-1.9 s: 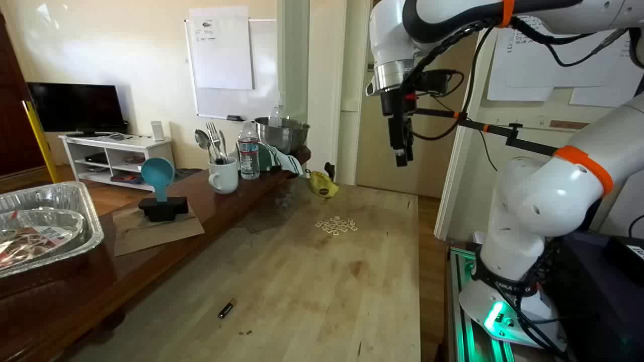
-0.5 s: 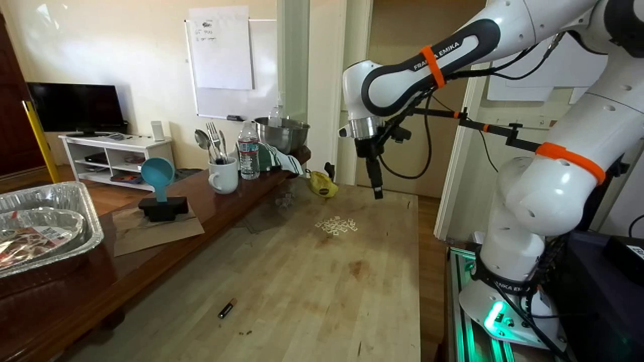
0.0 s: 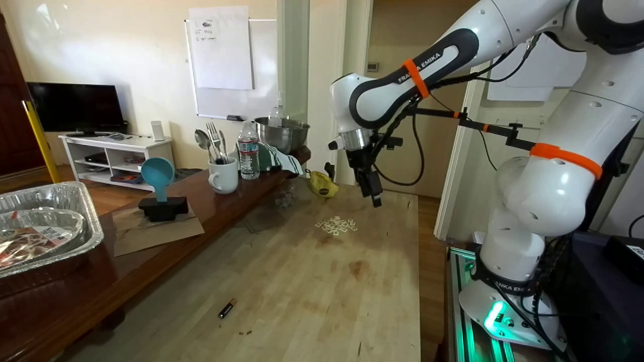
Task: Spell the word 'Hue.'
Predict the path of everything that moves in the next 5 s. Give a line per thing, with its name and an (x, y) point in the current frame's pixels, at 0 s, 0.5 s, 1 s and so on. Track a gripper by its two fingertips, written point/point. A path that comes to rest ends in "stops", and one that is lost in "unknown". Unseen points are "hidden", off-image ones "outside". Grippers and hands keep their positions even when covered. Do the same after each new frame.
small cream letter tile H: (336, 233) (336, 233) (336, 233) (336, 233) (336, 233) (336, 233) (336, 233) (336, 233) (334, 236) (326, 244) (323, 247)
gripper: (367, 196)/(378, 206) (364, 197)/(374, 207) (349, 208)/(358, 220) (347, 218)/(354, 228) (344, 219)/(348, 229) (343, 230)/(344, 233) (336, 228)/(337, 228) (337, 231)/(337, 231) (336, 233)/(336, 233) (327, 241)/(328, 241) (324, 247)/(324, 247)

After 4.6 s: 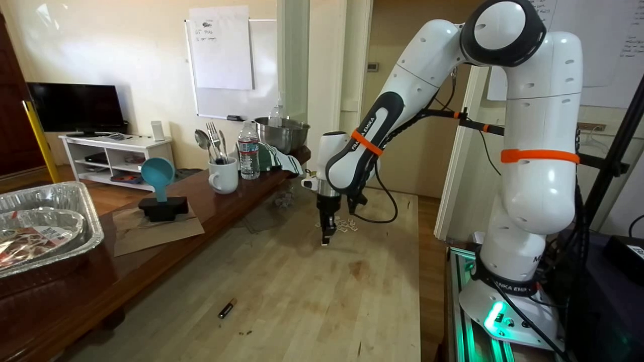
small cream letter tile U: (344, 230) (344, 230) (344, 230) (344, 230) (344, 230) (344, 230) (344, 231) (341, 233) (338, 236) (334, 238) (327, 242)
gripper: (326, 242)/(326, 242) (323, 248)/(323, 248) (323, 246)/(324, 246) (330, 235)/(330, 235) (344, 229)/(344, 230) (345, 226)/(345, 226) (344, 228)/(345, 228) (341, 231)/(341, 231) (339, 233)/(339, 233) (335, 235)/(335, 235) (328, 240)/(328, 240)

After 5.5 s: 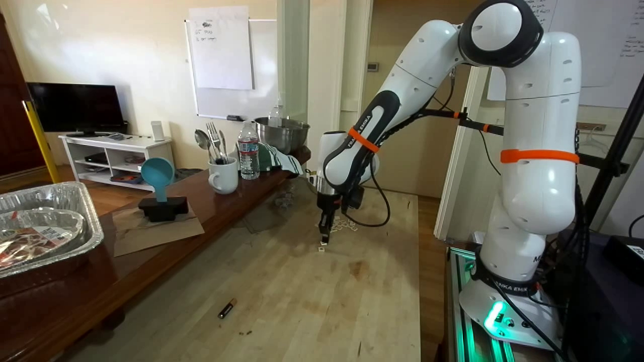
gripper: (326, 241)/(326, 241) (325, 242)/(325, 242) (325, 243)/(325, 243) (325, 243)/(325, 244) (324, 244)/(324, 244) (324, 245)/(323, 245) (324, 244)/(324, 244) (321, 237)/(321, 237) (332, 234)/(332, 234) (341, 227)/(341, 227) (342, 225)/(342, 225)

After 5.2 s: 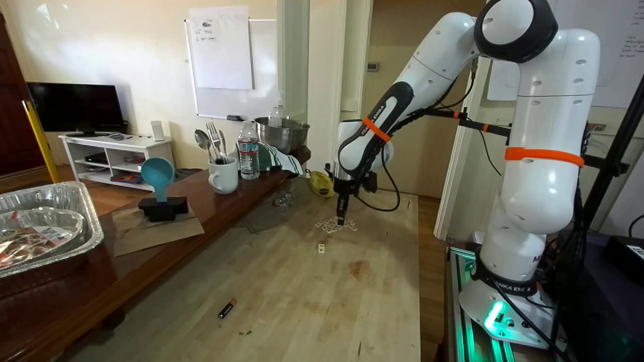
small cream letter tile E: (336, 228) (336, 228) (334, 230) (335, 232) (335, 233) (333, 237) (328, 241) (324, 242) stops
gripper: (341, 224)/(341, 224) (337, 226)/(337, 227) (334, 228)/(334, 228) (333, 229)/(333, 229) (336, 231)/(336, 231) (333, 235)/(333, 235) (328, 239)/(328, 239) (325, 240)/(325, 240) stops

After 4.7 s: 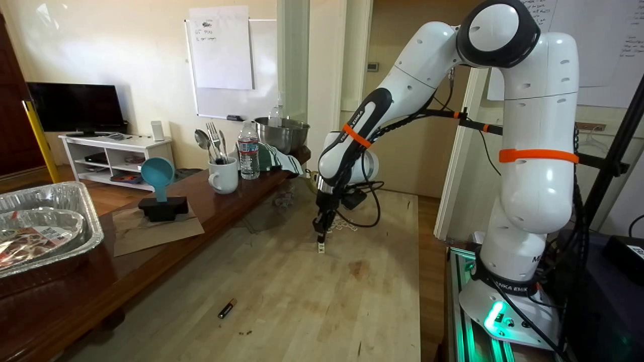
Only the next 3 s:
gripper: (321, 242)/(321, 242) (321, 243)/(321, 243) (321, 243)/(320, 243) (319, 243)/(319, 243) (316, 242)/(316, 243) (319, 238)/(319, 245) (314, 231)/(319, 246)

